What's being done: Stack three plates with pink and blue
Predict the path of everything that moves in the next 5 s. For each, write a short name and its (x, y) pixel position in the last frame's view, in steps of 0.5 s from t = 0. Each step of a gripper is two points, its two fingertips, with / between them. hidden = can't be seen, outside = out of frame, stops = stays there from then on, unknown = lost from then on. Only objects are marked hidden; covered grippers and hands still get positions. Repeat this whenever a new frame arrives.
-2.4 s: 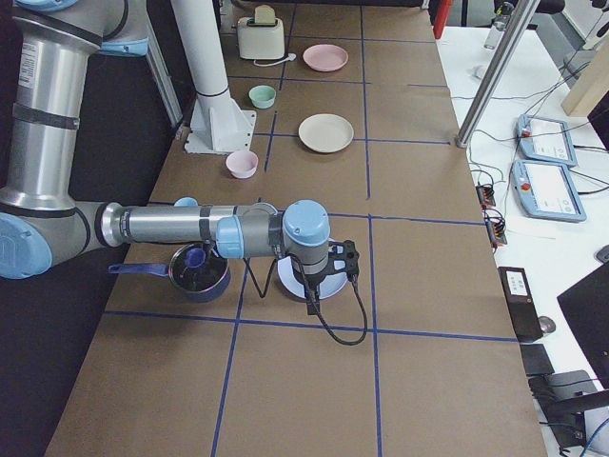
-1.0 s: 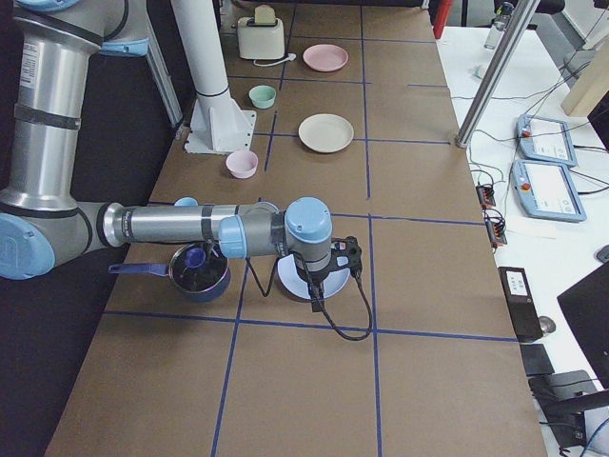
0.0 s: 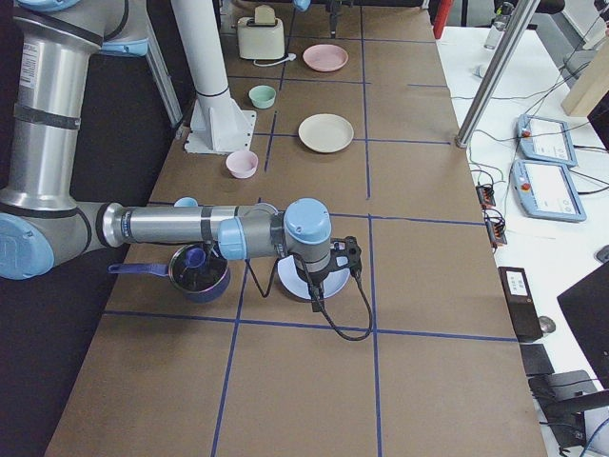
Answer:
pink plate: (325, 57) (325, 57) (326, 58) (326, 59) (327, 62) (331, 77) (335, 92) (338, 108) (326, 124) (325, 131) (325, 131)
robot's left gripper: (332, 34)/(332, 40) (327, 42)/(328, 48) (326, 44)/(326, 50) (326, 49)/(326, 51) (327, 50)/(327, 50) (336, 56)/(336, 56) (338, 79)/(339, 79) (331, 96)/(331, 96) (322, 107)/(322, 107) (322, 101)/(325, 106) (330, 68)/(327, 76)

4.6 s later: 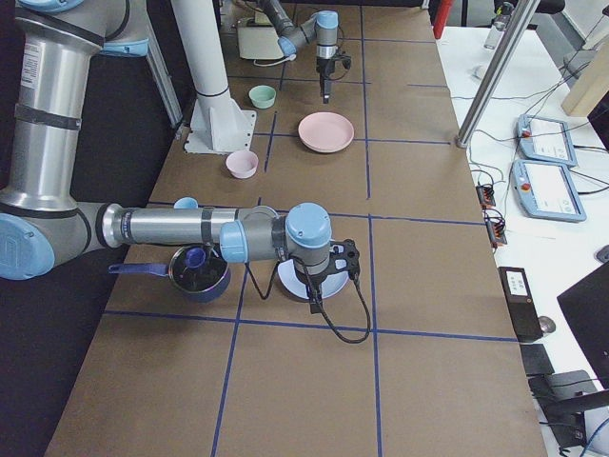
blue plate: (314, 268) (314, 268) (314, 268) (314, 268) (314, 268) (314, 268) (314, 268) (314, 268) (314, 268) (314, 268) (320, 254)
robot's left gripper: (323, 98)/(325, 104) (330, 61)/(326, 70) (333, 18)/(327, 25) outside outside stops
robot's right gripper: (311, 274)/(316, 306) (312, 272)/(316, 304) (312, 271)/(317, 303) (312, 270)/(317, 302) (310, 260)/(312, 292) (315, 265)/(316, 295) (314, 287)/(313, 316) (315, 288)/(315, 317) (313, 287)/(314, 313) (313, 294)/(313, 304) (314, 294)/(314, 296)

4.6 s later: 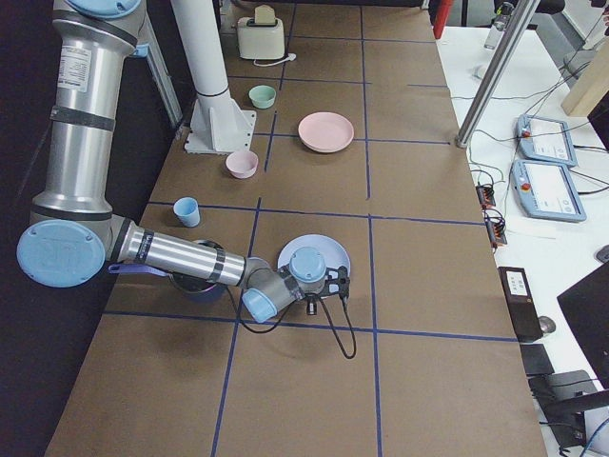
blue plate: (314, 268) (321, 251) (327, 234) (336, 205) (352, 137) (344, 123) (338, 122) (334, 122) (330, 122) (326, 128) (325, 129)
robot's right gripper: (313, 295)/(313, 302) (314, 292)/(314, 294) (330, 254)/(330, 256) (353, 189)/(352, 190) (347, 155)/(347, 156) (336, 141)/(336, 142) (331, 140)/(331, 142) (327, 140)/(327, 141) (323, 141)/(323, 142) (322, 133)/(319, 149) (338, 149)/(338, 169)

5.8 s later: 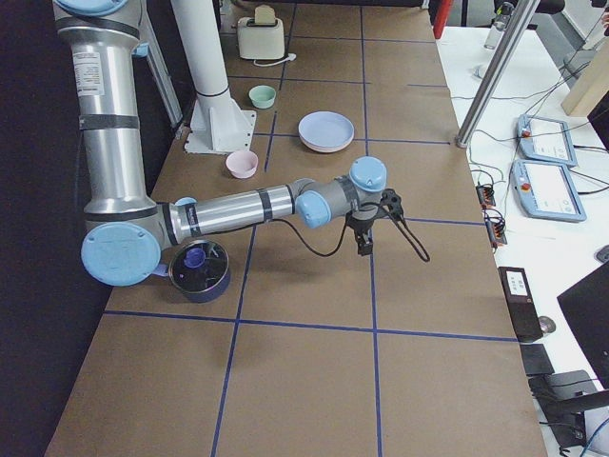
robot's right gripper: (350, 236)/(360, 263) (338, 282)/(348, 315) (330, 292)/(336, 327) (330, 290)/(334, 325) (329, 288)/(334, 323) (328, 287)/(334, 321) stops

